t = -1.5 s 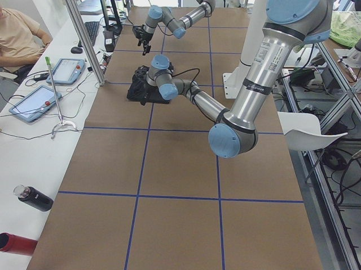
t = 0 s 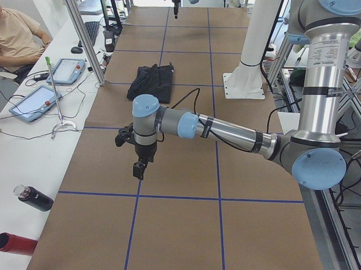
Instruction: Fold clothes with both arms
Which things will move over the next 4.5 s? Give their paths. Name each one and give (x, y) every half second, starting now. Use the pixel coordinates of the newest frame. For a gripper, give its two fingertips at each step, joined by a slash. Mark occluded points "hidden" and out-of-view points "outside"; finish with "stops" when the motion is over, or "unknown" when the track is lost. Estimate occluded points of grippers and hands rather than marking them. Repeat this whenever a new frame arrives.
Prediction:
robot's left gripper: (141, 180)/(151, 163) (157, 195)/(164, 175) (162, 194)/(169, 174) (162, 194)/(169, 175) (163, 196)/(170, 176) (163, 196)/(170, 176) (164, 196)/(170, 176) (164, 196)/(170, 176) (164, 198)/(171, 178) (165, 200)/(171, 179)
robot's right gripper: (176, 18)/(177, 13) (181, 8)/(182, 3) outside outside (186, 4)/outside (190, 6)/(190, 1) stops

